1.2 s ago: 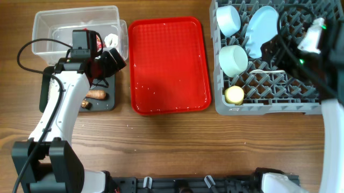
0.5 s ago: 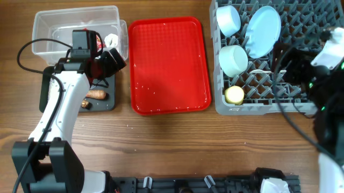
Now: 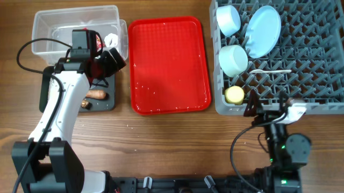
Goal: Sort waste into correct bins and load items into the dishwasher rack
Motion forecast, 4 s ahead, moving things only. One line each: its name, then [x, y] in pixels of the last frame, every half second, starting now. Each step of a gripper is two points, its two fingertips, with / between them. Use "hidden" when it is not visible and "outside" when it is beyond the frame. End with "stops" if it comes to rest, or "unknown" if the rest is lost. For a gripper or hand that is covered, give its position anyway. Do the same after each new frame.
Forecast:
robot's left gripper: [100, 76]/[122, 61] [100, 76]/[122, 61] [100, 76]/[122, 61] [97, 60]/[121, 48] [96, 73]/[125, 76] [100, 96]/[128, 101] [106, 105]/[132, 110] stops
robot's right gripper: [252, 90]/[279, 92] [252, 96]/[276, 99] stops

